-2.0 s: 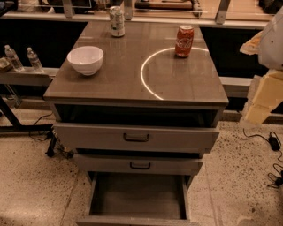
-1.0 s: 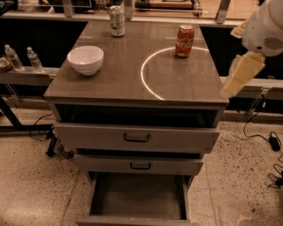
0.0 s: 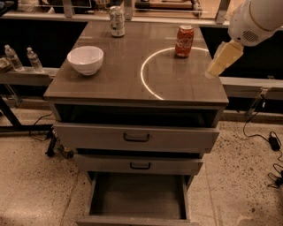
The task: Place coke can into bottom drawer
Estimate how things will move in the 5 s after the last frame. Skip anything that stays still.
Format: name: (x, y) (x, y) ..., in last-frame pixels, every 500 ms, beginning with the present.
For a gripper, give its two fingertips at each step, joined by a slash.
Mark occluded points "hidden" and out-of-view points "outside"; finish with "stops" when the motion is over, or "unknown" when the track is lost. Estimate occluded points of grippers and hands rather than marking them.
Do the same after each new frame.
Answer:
red coke can: (184, 41) (184, 41) (184, 41) (184, 41) (184, 41) (184, 41) (179, 41) (191, 43) (203, 46) (201, 47) (203, 51)
robot gripper with yellow fingers: (208, 76)/(226, 18) (191, 71)/(213, 21) (182, 65)/(203, 24) (176, 58)/(194, 27) (171, 51)/(185, 30) (173, 45)/(182, 33) (170, 40)/(177, 32) (183, 43)/(189, 34) (195, 46)/(201, 35) (194, 47)/(200, 36) (198, 52)/(203, 39)

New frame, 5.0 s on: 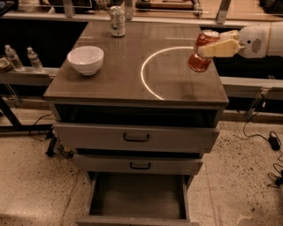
red coke can: (203, 51) (238, 75) (250, 83) (248, 102) (250, 140) (243, 175) (232, 195) (217, 197) (198, 195) (179, 192) (170, 190)
robot gripper with yellow fingers: (198, 52)/(203, 39) (232, 78)/(237, 61) (244, 87)/(249, 68) (242, 106)/(247, 86) (246, 149)/(251, 123) (241, 186)/(244, 157) (230, 206)/(232, 177) (214, 207)/(216, 179) (194, 204)/(197, 179) (175, 200)/(179, 178) (166, 198)/(171, 177)

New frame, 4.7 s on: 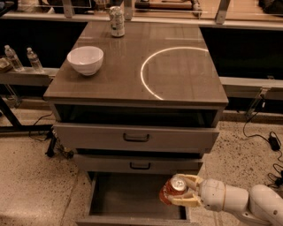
red coke can: (172, 191) (169, 190) (161, 189) (154, 189) (150, 191) (146, 193) (143, 196) (141, 197) (140, 196) (137, 192) (134, 187)
robot gripper with yellow fingers: (168, 199)/(173, 178) (164, 197)/(170, 177) (156, 195)/(162, 177) (148, 195)/(154, 178) (145, 197)/(150, 181) (141, 200)/(145, 184) (138, 203)/(142, 187) (136, 204)/(140, 189) (134, 203)/(139, 189) (134, 208)/(142, 185) (134, 212)/(145, 182)

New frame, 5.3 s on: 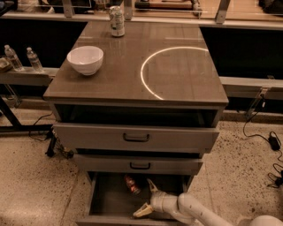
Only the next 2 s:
robot gripper with yellow fingers: (134, 215)/(148, 179) (145, 211)/(161, 176) (160, 207)/(175, 179) (178, 202)/(187, 185) (197, 194)/(197, 188)

